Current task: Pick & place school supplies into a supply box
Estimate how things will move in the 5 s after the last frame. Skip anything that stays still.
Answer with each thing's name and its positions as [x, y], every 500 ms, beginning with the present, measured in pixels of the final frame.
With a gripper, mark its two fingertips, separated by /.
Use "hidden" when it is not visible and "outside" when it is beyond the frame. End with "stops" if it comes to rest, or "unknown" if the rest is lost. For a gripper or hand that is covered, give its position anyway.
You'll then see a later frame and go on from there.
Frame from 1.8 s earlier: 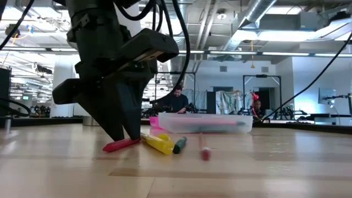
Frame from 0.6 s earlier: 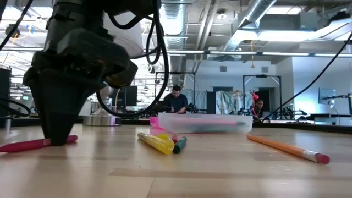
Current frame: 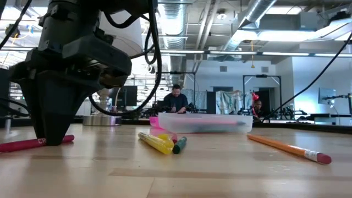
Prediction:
red marker with white lettering: [34, 144] [33, 143] [32, 143] [31, 143] [31, 142] [30, 142] [30, 142] [38, 139] [111, 110] [181, 98] [192, 108]
robot's left gripper: [34, 145]/[41, 147] [41, 148]/[47, 150] [42, 148]/[41, 151] [40, 149]/[31, 152] [28, 151]/[24, 152] [42, 150]/[39, 151] [46, 150]/[44, 151] [55, 141]/[54, 141] [121, 103]/[121, 103] [196, 90]/[196, 90] [196, 110]/[198, 110]

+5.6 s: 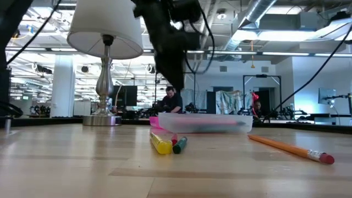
orange pencil: [289, 148] [289, 148] [289, 148] [294, 148] [312, 147] [332, 144] [345, 142] hidden hidden hidden hidden
robot's left gripper: [181, 90]/[183, 89] [170, 32]/[167, 27] outside outside outside outside outside outside outside outside outside
robot's right gripper: outside [235, 46]/[242, 52] [247, 81]/[259, 86] [267, 121]/[283, 125] [257, 141]/[275, 145] [300, 130]/[316, 129] outside outside outside outside outside

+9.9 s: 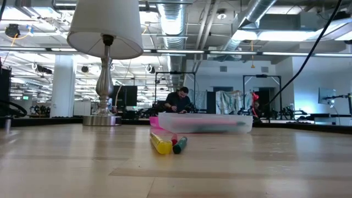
orange pencil: hidden hidden hidden [350, 153] [347, 136] [298, 102] [241, 83] [204, 90] [214, 110] [214, 115] [214, 120]
robot's left gripper: outside outside outside outside outside [122, 4]/outside [120, 5]/outside outside outside stops
robot's right gripper: outside outside outside outside outside [306, 98]/[306, 98] [240, 77]/[240, 77] [205, 89]/[205, 89] [214, 108]/[214, 108] [205, 108]/[205, 108] [208, 109]/[208, 108]

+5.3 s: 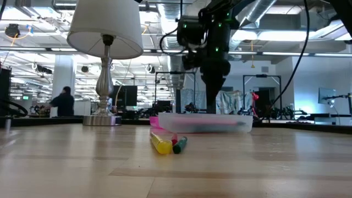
yellow highlighter: [161, 144] [161, 144] [161, 144] [161, 144] [161, 144] [161, 143] [159, 142] [154, 140] [137, 128] [173, 98] [196, 99]
green marker: [180, 145] [182, 145] [183, 145] [183, 145] [184, 145] [190, 146] [201, 146] [244, 147] [284, 147] [318, 148] [338, 147]
robot's left gripper: [142, 1]/outside [144, 31]/[140, 25] [151, 69]/[141, 66] [164, 118]/[151, 119] [158, 140]/[143, 142] [138, 149]/[122, 150] [130, 152]/[120, 153] [114, 155]/[111, 155] [107, 137]/[105, 136] [156, 99]/[155, 98] [192, 103]/[192, 103]
robot's right gripper: [209, 105]/[209, 105] [211, 52]/[211, 53] [247, 35]/[247, 38] [265, 21]/[264, 26] [271, 15]/[270, 21] [271, 15]/[270, 21] [272, 13]/[271, 19] [271, 13]/[271, 19] [269, 14]/[269, 20] [269, 15]/[269, 20] [268, 25]/[268, 30]

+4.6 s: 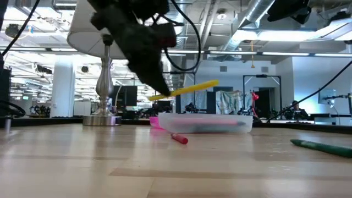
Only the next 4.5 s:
yellow highlighter: [184, 91] [199, 101] [198, 113] [198, 115] stops
green marker: [325, 148] [342, 147] [349, 146] stops
robot's left gripper: [169, 95]/[169, 95] [193, 105]/[193, 105] [183, 108]/[184, 108] [178, 103]/[179, 101] [172, 60]/[171, 56] [171, 49]/[169, 45] [170, 50]/[167, 45] [156, 53]/[152, 47] [152, 48]/[139, 44] [159, 61]/[147, 58]
robot's right gripper: [269, 15]/[269, 20] [269, 31]/[270, 36] [295, 58]/[299, 61] [322, 69]/[331, 75] outside outside outside outside outside outside

